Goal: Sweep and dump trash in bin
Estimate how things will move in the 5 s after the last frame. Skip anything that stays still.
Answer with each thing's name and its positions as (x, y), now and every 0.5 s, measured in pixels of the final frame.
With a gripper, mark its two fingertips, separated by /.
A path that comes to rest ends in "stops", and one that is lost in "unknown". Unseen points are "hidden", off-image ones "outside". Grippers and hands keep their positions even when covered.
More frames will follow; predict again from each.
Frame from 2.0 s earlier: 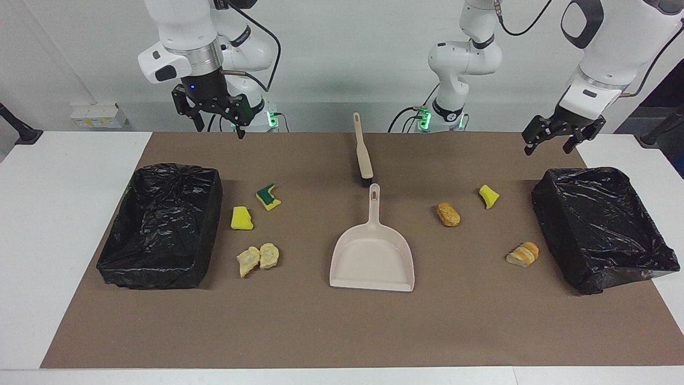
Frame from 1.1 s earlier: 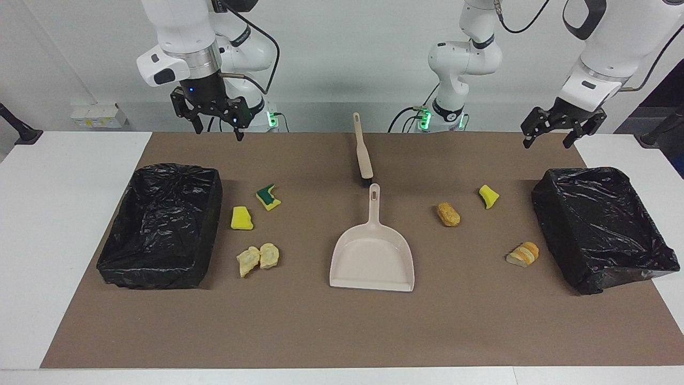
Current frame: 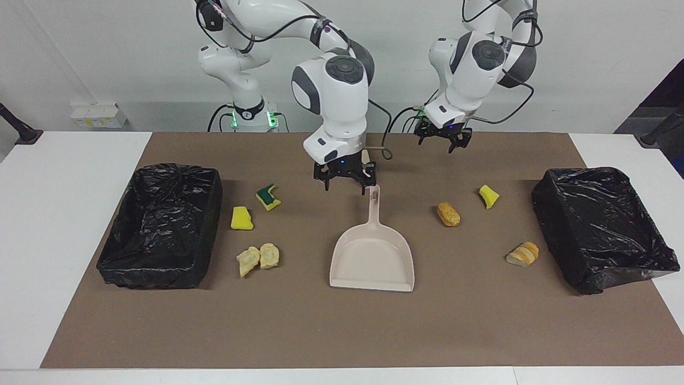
beige hand brush: (362, 152) hidden hidden hidden hidden hidden hidden (385, 148) (400, 151) (419, 162) (455, 178)
robot's left gripper: (412, 140)/(438, 148) (386, 137)/(410, 142) (364, 131)/(389, 135) (350, 134)/(374, 138) (353, 137)/(367, 139) (357, 137)/(364, 138) (368, 132)/(375, 132) (381, 127)/(388, 126) (391, 132)/(398, 132) (415, 145)/(422, 143) (451, 155)/(458, 154)
robot's right gripper: (348, 191)/(380, 196) (360, 204)/(389, 207) (358, 207)/(382, 210) (367, 209)/(377, 210) (366, 208)/(376, 208) (349, 211)/(366, 209) (354, 209)/(365, 208) stops

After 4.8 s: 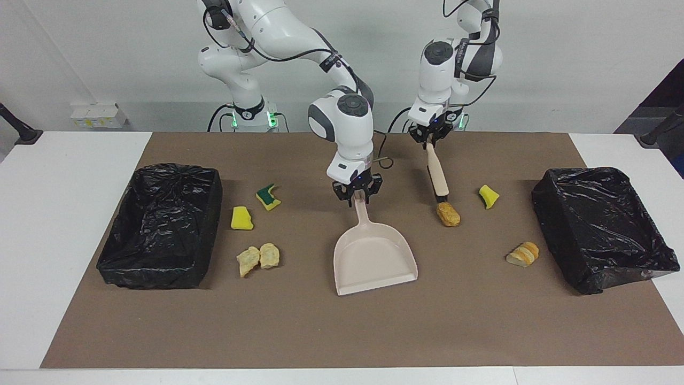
beige dustpan: (373, 253) (384, 250) (385, 240) (380, 230) (378, 223) (378, 220) (381, 220) stops
beige hand brush: (436, 171) (497, 192) (531, 226) (503, 232) (477, 223) (491, 182) (489, 178) (479, 197) (454, 209) (415, 208) (429, 212)
brown bread roll: (448, 214) (453, 220) (453, 220) (453, 220) (453, 220) (451, 219) (451, 219) (451, 219) (431, 214) (396, 207) (389, 208)
small yellow sponge wedge: (488, 196) (488, 196) (488, 196) hidden (488, 196) (488, 196) (488, 197) (474, 213) (441, 225) (395, 227) (386, 231)
striped croissant piece: (523, 253) (523, 253) (522, 254) (500, 251) (468, 244) (457, 241) (456, 241) (456, 241) (440, 250) (431, 245) (430, 243)
robot's left gripper: (437, 152)/(445, 151) (484, 167)/(492, 166) (520, 201)/(528, 201) (496, 211)/(504, 211) (464, 185)/(472, 184) (470, 163)/(476, 158) (468, 161)/(473, 156) (462, 180)/(468, 178) (449, 191)/(456, 192) (403, 181)/(410, 183) (427, 190)/(435, 191)
robot's right gripper: (354, 205)/(363, 204) (353, 205)/(362, 202) (338, 213)/(343, 206) (331, 215)/(333, 208) (328, 214)/(329, 205) (328, 215)/(328, 207) (331, 218)/(332, 210) stops

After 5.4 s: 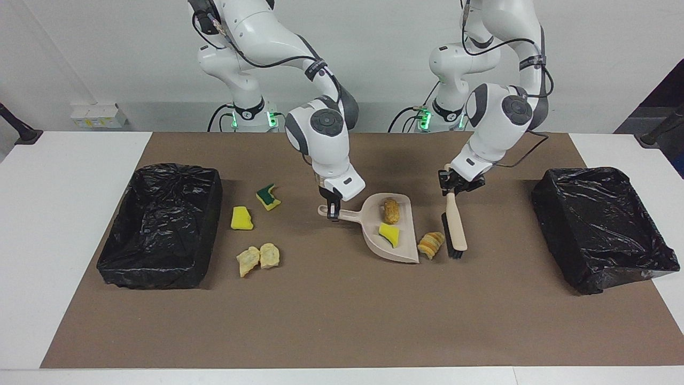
beige dustpan: (385, 225) (387, 229) (385, 230) (369, 234) (290, 228) (209, 222) (160, 214) (140, 208) (142, 200) (143, 188) (186, 200)
beige hand brush: (453, 218) (431, 215) (419, 211) (437, 207) (429, 191) (396, 168) (386, 163) stops
brown bread roll: (390, 210) (394, 214) (392, 215) (377, 217) (302, 210) (225, 204) (180, 197) (160, 194) (184, 199) (196, 199) hidden
small yellow sponge wedge: (389, 234) (391, 238) (383, 239) (357, 240) (278, 233) (196, 225) (147, 216) (128, 210) (161, 215) (170, 217) (163, 226)
striped croissant piece: (431, 244) (421, 243) (400, 245) (378, 247) (299, 243) (215, 236) (166, 228) (147, 224) (173, 234) stops
robot's left gripper: (450, 198)/(458, 199) (422, 194)/(429, 196) (415, 182)/(423, 184) (442, 182)/(450, 183) (404, 157)/(412, 157) (375, 143)/(382, 142) (374, 146)/(384, 146) (395, 157)/(420, 154) (439, 181)/(467, 177) (494, 175)/(527, 173) (516, 160)/(550, 157)
robot's right gripper: (337, 225)/(337, 217) (337, 226)/(338, 217) (332, 228)/(333, 220) (286, 231)/(288, 221) (189, 220)/(194, 210) (114, 208)/(120, 199) (73, 194)/(79, 185) (76, 194)/(82, 184) (87, 168)/(94, 158) (91, 144)/(99, 135) (173, 167)/(182, 160)

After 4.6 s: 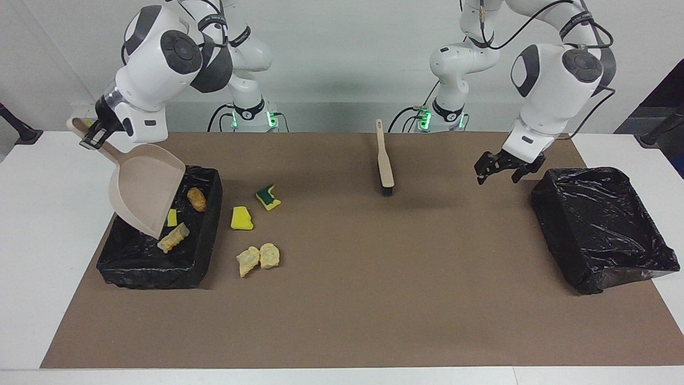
beige dustpan: (142, 184) (201, 205) (322, 249) (385, 253) (398, 247) stops
small yellow sponge wedge: (170, 217) (160, 229) stops
robot's left gripper: (506, 166)/(540, 165) (520, 159)/(553, 157) (519, 155)/(554, 152) (500, 149)/(536, 148) (505, 143)/(541, 143) (501, 147)/(536, 148) (462, 173)/(496, 176) (396, 195)/(426, 198) (381, 195)/(404, 197) (377, 199)/(399, 200) (384, 201)/(394, 202)
robot's right gripper: (110, 148)/(118, 140) (200, 173)/(210, 168) (298, 193)/(308, 191) (371, 201)/(381, 201) (388, 197)/(397, 197) (372, 196)/(399, 197) (284, 172)/(320, 179) (207, 149)/(246, 156) (205, 136)/(243, 140) (247, 139)/(283, 142) (318, 138)/(349, 141)

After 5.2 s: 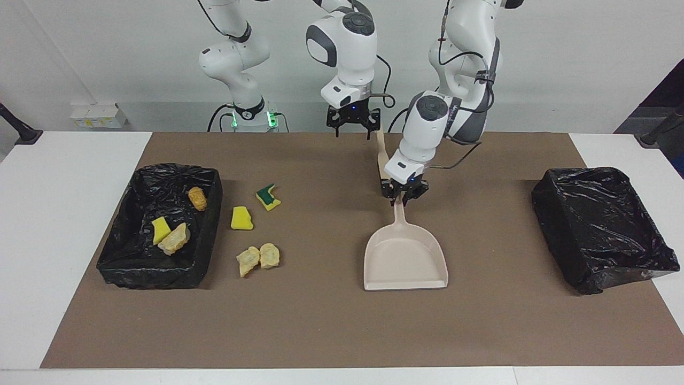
beige dustpan: (404, 253) (432, 264) (476, 272) (481, 267) (477, 262) (474, 260) (447, 249) (431, 244) (411, 231) (396, 220) (389, 211)
beige hand brush: (384, 161) (384, 161) (384, 161) (384, 161) (383, 164) (366, 171) (305, 186) (278, 191) (244, 191) (240, 190) (269, 187)
green and yellow sponge: (267, 197) (267, 197) (267, 197) (267, 197) (267, 197) (267, 197) (267, 197) (267, 197) (267, 197) (273, 195) (285, 191)
yellow sponge chunk: (242, 218) (242, 218) (242, 218) (242, 218) (242, 218) (242, 218) (242, 218) (242, 218) (242, 218) (255, 215) (283, 210)
robot's left gripper: (393, 205)/(403, 205) (446, 218)/(456, 218) (484, 218)/(495, 220) (492, 211)/(502, 216) (502, 212)/(512, 218) (501, 214)/(510, 221) (480, 212)/(487, 220) (472, 209)/(478, 217) (453, 204)/(458, 212) (437, 194)/(441, 203) (433, 191)/(436, 199)
robot's right gripper: (339, 136)/(367, 138) (364, 135)/(390, 136) (369, 135)/(392, 135) (372, 137)/(386, 137) (380, 141)/(387, 140) (365, 151)/(373, 152) (298, 157)/(306, 159) (249, 160)/(258, 162) (230, 161)/(238, 161) (224, 163)/(232, 163) (270, 158)/(277, 158)

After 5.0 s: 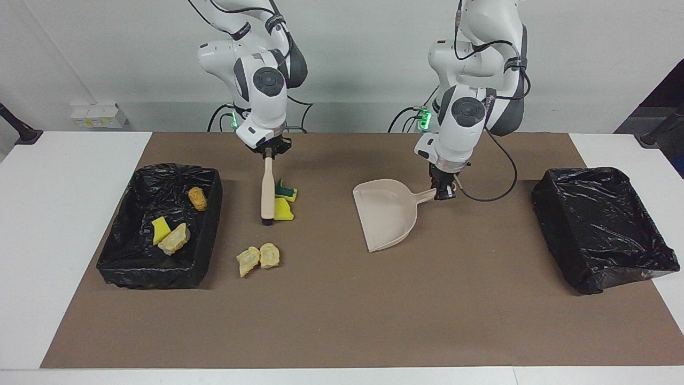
beige dustpan: (389, 211) (381, 205) (371, 202) (371, 202) (392, 219) (396, 233) (391, 233) (385, 229) stops
beige hand brush: (268, 187) (300, 197) (322, 202) (348, 190) (354, 192) (274, 240) (244, 257) (262, 256) (315, 243) (363, 223) (369, 219)
green and yellow sponge: (284, 191) (317, 195) (333, 196) (358, 187) (376, 207) (382, 221) (376, 220) (370, 217) (371, 215) (383, 212) (389, 210)
yellow sponge chunk: (282, 210) (313, 221) (335, 229) (361, 227) (399, 235) (409, 248) (402, 248) (396, 244) stops
pale pointed bread piece: (248, 261) (248, 261) (248, 261) (248, 261) (248, 261) (248, 261) (249, 260) (265, 252) (320, 238) (368, 216) (374, 212)
pale round bread piece: (269, 255) (269, 255) (269, 255) (269, 255) (269, 255) (269, 255) (270, 255) (282, 254) (333, 244) (383, 230) (389, 228)
robot's left gripper: (433, 191)/(436, 199) (419, 185)/(423, 193) (413, 181)/(416, 189) (418, 187)/(422, 195) (435, 197)/(439, 205) (441, 207)/(447, 215) (429, 205)/(433, 213) stops
robot's right gripper: (269, 158)/(277, 158) (312, 169)/(319, 170) (338, 165)/(346, 164) (355, 152)/(363, 151) (343, 163)/(351, 161) (260, 208)/(268, 207) (227, 226)/(236, 225) (260, 221)/(268, 220) (324, 207)/(332, 205) (355, 191)/(363, 190) (375, 180)/(382, 179)

